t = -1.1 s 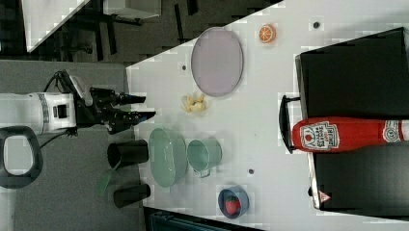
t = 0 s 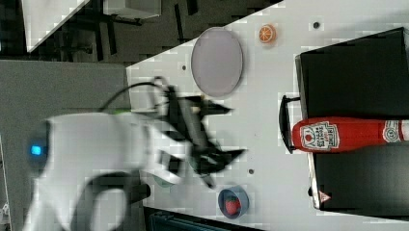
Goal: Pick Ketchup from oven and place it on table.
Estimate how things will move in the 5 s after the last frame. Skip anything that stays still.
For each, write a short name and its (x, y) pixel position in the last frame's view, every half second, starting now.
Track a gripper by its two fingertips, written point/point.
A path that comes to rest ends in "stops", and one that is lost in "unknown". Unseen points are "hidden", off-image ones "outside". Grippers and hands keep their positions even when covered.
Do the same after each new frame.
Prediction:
red ketchup bottle: (349, 134) (349, 135) (349, 137) (349, 138) (268, 121) (183, 102) (186, 106) (222, 118) (257, 127) (262, 128) (261, 127)
black robot gripper: (232, 110)/(247, 151) (260, 113)/(272, 150) (288, 116)/(298, 150) (317, 119)/(324, 149) (244, 107)/(256, 135) (168, 95)/(185, 120) (173, 102)/(190, 123) (210, 116)/(224, 134) (243, 125)/(256, 142) (219, 119)/(232, 139) (185, 110)/(198, 134)

